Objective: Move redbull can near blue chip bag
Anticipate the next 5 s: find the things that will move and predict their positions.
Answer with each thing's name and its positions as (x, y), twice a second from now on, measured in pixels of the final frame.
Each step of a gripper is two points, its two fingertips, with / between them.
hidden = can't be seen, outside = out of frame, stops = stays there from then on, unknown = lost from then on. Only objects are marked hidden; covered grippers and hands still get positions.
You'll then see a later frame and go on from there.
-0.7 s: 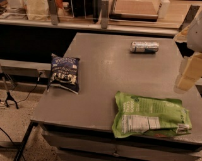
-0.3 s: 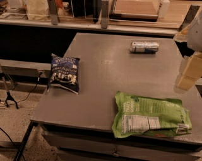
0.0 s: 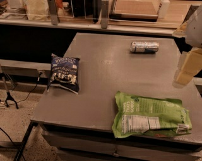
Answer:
robot gripper with yellow fingers: (177, 86)/(173, 35) (176, 69)/(171, 22) (173, 56)/(168, 14) (168, 50)/(164, 11) (159, 51)/(157, 15) (151, 53)/(149, 20) (148, 56)/(148, 24) (148, 59)/(148, 28) (147, 61)/(147, 35) (146, 62)/(145, 42) (147, 60)/(146, 44)

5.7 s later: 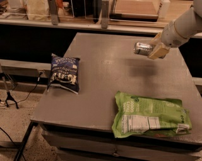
silver Red Bull can: (150, 51) (141, 53) (126, 59) (111, 61) (101, 63) (99, 65) (98, 67) (98, 68) (98, 69) (98, 70) (98, 71)
robot gripper with yellow fingers: (150, 58)/(148, 45) (142, 62)/(140, 46) (128, 68)/(123, 50) (115, 68)/(108, 52) (105, 69)/(98, 53) (104, 72)/(97, 57) (103, 73)/(96, 58) (103, 75)/(95, 57) (109, 76)/(98, 53) (117, 76)/(103, 46) (126, 76)/(109, 40)

